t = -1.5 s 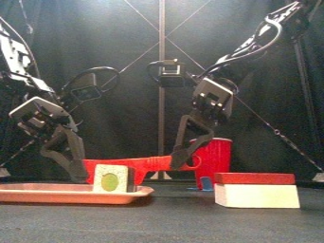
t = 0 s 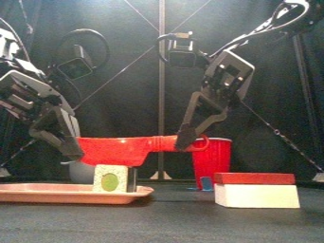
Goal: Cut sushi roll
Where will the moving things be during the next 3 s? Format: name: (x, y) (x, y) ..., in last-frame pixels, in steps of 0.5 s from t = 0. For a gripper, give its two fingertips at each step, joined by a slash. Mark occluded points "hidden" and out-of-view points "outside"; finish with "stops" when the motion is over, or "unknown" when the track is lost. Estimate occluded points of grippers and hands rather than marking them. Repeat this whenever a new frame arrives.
red plastic knife: (136, 149) (136, 151) (136, 155) (136, 167) (138, 177) stops
robot's left gripper: (82, 153)/(76, 151) (80, 153)/(73, 151) (80, 156)/(73, 154) (77, 168)/(70, 167) (78, 181)/(71, 180) (79, 180)/(72, 180) (82, 178)/(77, 178)
robot's right gripper: (179, 138)/(178, 140) (179, 139)/(179, 141) (180, 145)/(179, 147) (178, 159)/(177, 161) (178, 172)/(178, 173) (177, 172)/(177, 172) (176, 171)/(176, 171)

